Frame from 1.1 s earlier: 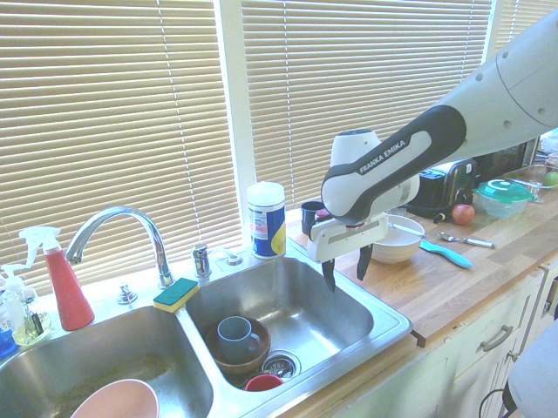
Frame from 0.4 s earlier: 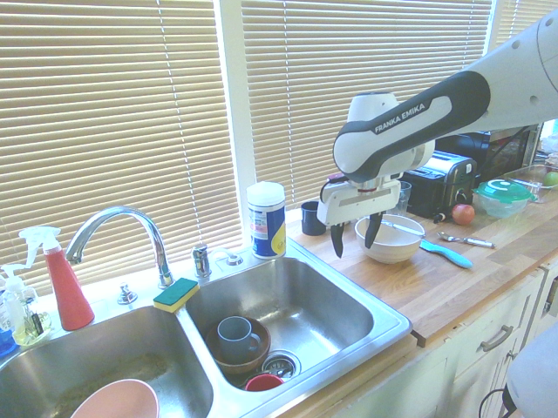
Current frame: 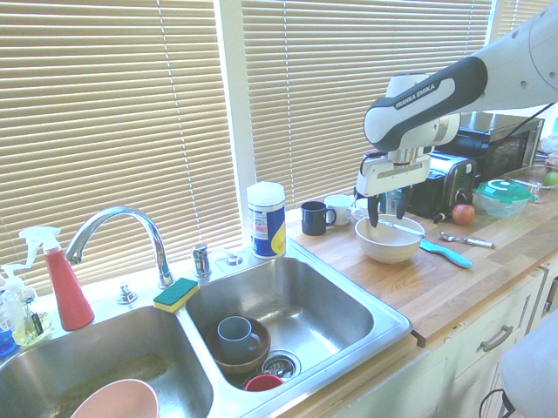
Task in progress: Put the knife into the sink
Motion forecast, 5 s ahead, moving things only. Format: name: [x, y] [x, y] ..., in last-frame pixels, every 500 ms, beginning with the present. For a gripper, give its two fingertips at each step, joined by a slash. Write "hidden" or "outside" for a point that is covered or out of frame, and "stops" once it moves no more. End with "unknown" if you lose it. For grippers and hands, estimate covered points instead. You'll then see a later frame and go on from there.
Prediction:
silver table knife: [395, 226] [395, 226] [395, 226] [395, 226] [395, 226] [395, 226] [394, 225] [377, 216] [320, 219] [284, 282] [279, 319]
white gripper with black fingers: [374, 227]/[399, 219] [390, 224]/[416, 214] [395, 227]/[419, 217] [393, 233]/[415, 225] [393, 238]/[411, 230] [398, 238]/[409, 232] [399, 235]/[406, 231] [383, 226]/[390, 222] [323, 232]/[332, 228] [284, 294]/[293, 289] [280, 331]/[288, 326]

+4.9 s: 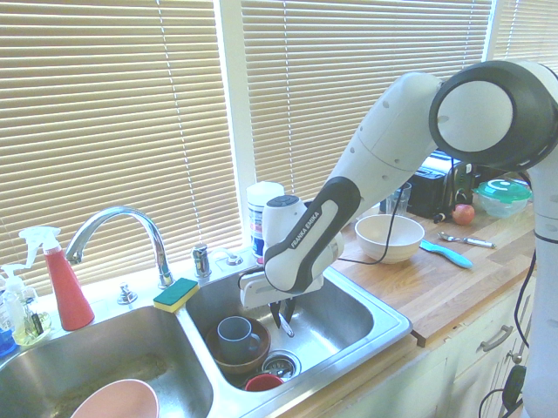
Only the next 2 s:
silver table knife: [278, 317] [285, 334] [286, 344] [286, 349] [288, 352]
white gripper with black fingers: [279, 328]/[287, 324] [286, 346]/[293, 342] [287, 355]/[294, 351] [284, 358]/[295, 354] [282, 359]/[297, 354]

